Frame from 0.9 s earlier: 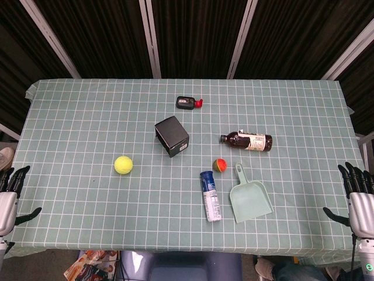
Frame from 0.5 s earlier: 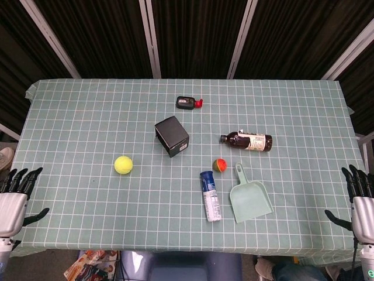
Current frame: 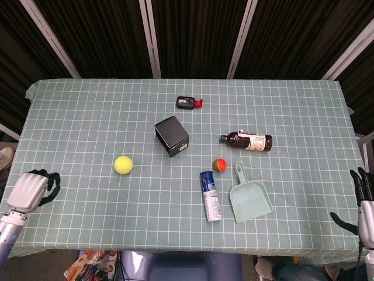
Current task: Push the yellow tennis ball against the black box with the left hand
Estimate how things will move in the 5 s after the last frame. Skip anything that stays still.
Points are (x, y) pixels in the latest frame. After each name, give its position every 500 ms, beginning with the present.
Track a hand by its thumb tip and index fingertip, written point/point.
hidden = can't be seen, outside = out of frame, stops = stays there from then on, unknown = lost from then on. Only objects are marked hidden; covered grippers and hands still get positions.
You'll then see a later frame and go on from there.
yellow tennis ball: (123, 165) (123, 165) (123, 165) (125, 165) (133, 163) (146, 161) (154, 158) (159, 154) (162, 148) (165, 142) (168, 140)
left robot hand: (59, 187)/(58, 184) (77, 179)/(77, 175) (101, 176)/(101, 174) (109, 177)/(110, 174) (117, 175)/(118, 172) (128, 177)/(131, 172) (141, 181)/(147, 172) (149, 181)/(157, 169) (151, 173)/(160, 159) (153, 168)/(162, 153) (150, 168)/(161, 151)
right robot hand: (331, 213)/(351, 170) (338, 212)/(361, 170) (342, 212)/(367, 170) (342, 210)/(369, 168) (343, 209)/(370, 169) (346, 211)/(373, 175) (348, 212)/(373, 175) (349, 213)/(373, 176) stops

